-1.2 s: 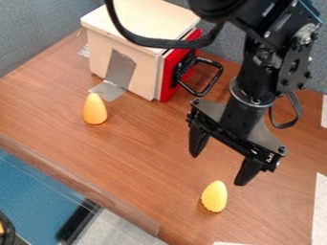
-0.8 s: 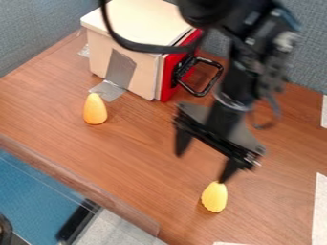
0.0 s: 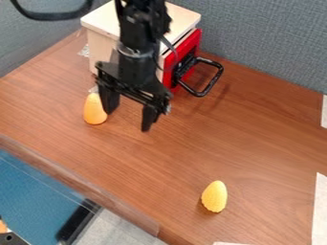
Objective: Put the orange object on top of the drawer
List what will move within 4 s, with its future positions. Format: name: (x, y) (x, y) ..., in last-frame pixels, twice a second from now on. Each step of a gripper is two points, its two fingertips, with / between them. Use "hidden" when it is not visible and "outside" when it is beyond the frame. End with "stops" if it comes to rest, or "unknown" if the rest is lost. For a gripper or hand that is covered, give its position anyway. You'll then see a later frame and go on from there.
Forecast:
orange egg-shaped toy: (95, 109) (95, 109) (95, 109) (96, 110) (99, 106) (110, 74) (125, 28) (132, 15) (134, 23)
black robot gripper: (108, 114)/(145, 130) (92, 99)/(125, 113) (78, 95)/(109, 108) (78, 109)/(103, 120) (82, 107)/(103, 116) (92, 75)/(114, 82) (107, 31)/(131, 35) (114, 19)/(139, 23) (115, 24)/(142, 28)

